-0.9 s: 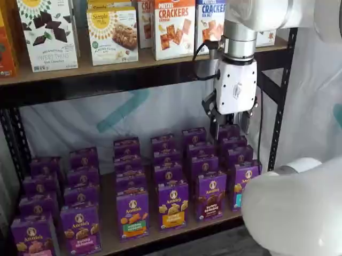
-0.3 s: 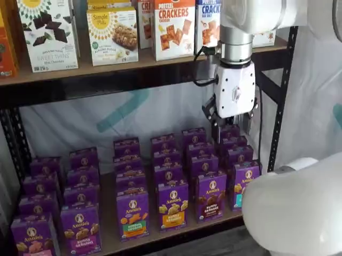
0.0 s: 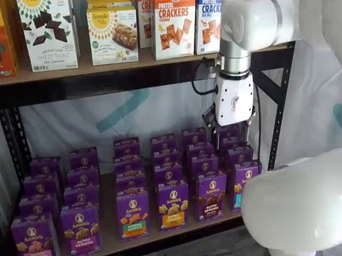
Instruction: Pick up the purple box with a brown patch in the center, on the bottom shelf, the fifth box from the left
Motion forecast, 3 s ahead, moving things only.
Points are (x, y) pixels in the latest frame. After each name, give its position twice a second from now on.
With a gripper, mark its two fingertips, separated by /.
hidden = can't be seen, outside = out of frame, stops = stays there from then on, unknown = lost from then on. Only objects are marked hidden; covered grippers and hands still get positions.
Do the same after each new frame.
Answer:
white gripper with black fingers: (216, 150)/(245, 142) (213, 159)/(241, 154) (212, 173)/(238, 168) (211, 185)/(235, 180) (209, 191)/(232, 186) (206, 189)/(229, 185) (204, 182)/(227, 178)

